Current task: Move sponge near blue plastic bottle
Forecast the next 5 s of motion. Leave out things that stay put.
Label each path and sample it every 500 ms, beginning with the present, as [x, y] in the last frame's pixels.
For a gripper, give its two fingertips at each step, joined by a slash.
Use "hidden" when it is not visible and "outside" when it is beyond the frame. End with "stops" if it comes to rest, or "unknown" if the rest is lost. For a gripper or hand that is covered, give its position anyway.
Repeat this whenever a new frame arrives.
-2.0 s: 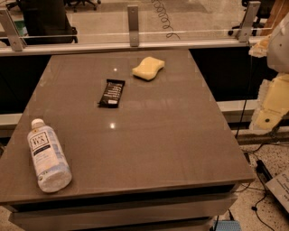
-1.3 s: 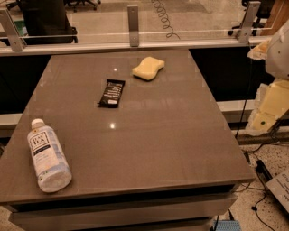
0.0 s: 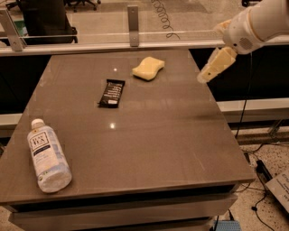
yellow sponge: [149, 68] [149, 68] [149, 68] [149, 68] [149, 68] [149, 68] [149, 68] [145, 69] [145, 67] [142, 63] [137, 66]
robot gripper: [200, 80]/[215, 28] [180, 70]/[197, 27] [169, 68]/[188, 29] [164, 70]/[183, 33] [153, 71]/[174, 38] [145, 79]/[166, 47] [142, 83]/[159, 56] [143, 80]/[152, 60] [145, 78]/[153, 59] [144, 75]/[151, 54] [141, 80]/[147, 54]

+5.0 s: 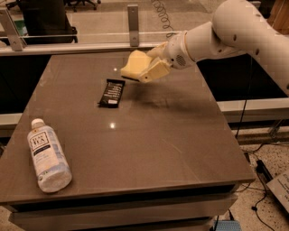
yellow sponge: [137, 66] [132, 73] [126, 80] [117, 96] [103, 121] [89, 144] [80, 160] [79, 162] [78, 160] [79, 158] [82, 162]
robot gripper: [141, 80]/[147, 54] [137, 87]/[141, 60] [132, 93]/[135, 65] [123, 111]/[124, 80] [112, 137]/[109, 102] [99, 160]/[94, 122] [91, 175]/[84, 136] [90, 178]/[82, 138] [89, 176]/[82, 136] [91, 178]/[83, 128] [101, 190]/[88, 115]

